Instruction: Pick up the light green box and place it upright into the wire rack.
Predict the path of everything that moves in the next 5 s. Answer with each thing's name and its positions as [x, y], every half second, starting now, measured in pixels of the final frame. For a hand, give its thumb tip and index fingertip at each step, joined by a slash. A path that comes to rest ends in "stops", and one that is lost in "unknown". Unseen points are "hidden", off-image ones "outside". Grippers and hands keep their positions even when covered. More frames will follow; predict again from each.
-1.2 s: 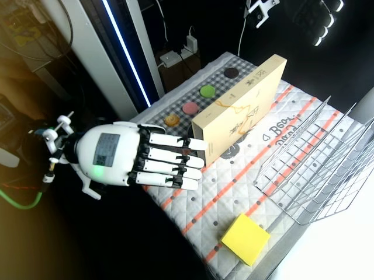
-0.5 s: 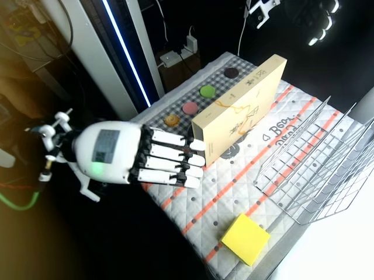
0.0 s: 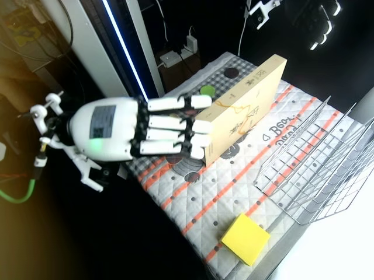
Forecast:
pale flat cardboard box: [238, 109] [238, 109] [238, 109] [237, 109] [237, 108] [234, 107] [233, 107] [234, 107] [239, 99] [253, 81] [267, 71]
left robot hand: [172, 117]/[211, 101] [187, 107]/[233, 86] [204, 99]/[251, 73] [213, 98]/[254, 79] [220, 98]/[254, 89] [222, 100]/[250, 102] [222, 101]/[244, 109] [223, 101]/[241, 110] [227, 90]/[248, 100] [238, 66]/[266, 77] [251, 51]/[285, 60]
right robot hand: [306, 8]/[334, 15] [304, 9]/[332, 18] [304, 10]/[333, 20] [304, 11]/[333, 22] [303, 12]/[332, 24] stops

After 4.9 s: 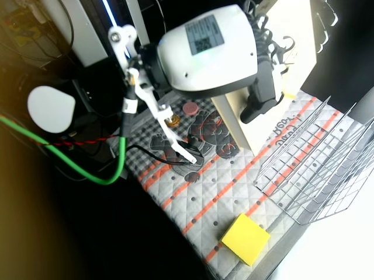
pale flat cardboard box: [265, 68] [278, 83] [287, 88] [297, 97] [301, 102] [303, 110] [304, 112] [304, 113] [303, 115] [304, 124] [307, 134]
left robot hand: [248, 47]/[282, 55] [262, 67]/[297, 80] [275, 72]/[309, 86] [289, 83]/[321, 97] [294, 90]/[324, 102] [297, 99]/[324, 112] [299, 101]/[325, 114] [300, 101]/[326, 113] [298, 103]/[329, 114] [297, 109]/[347, 111] [301, 112]/[373, 99]

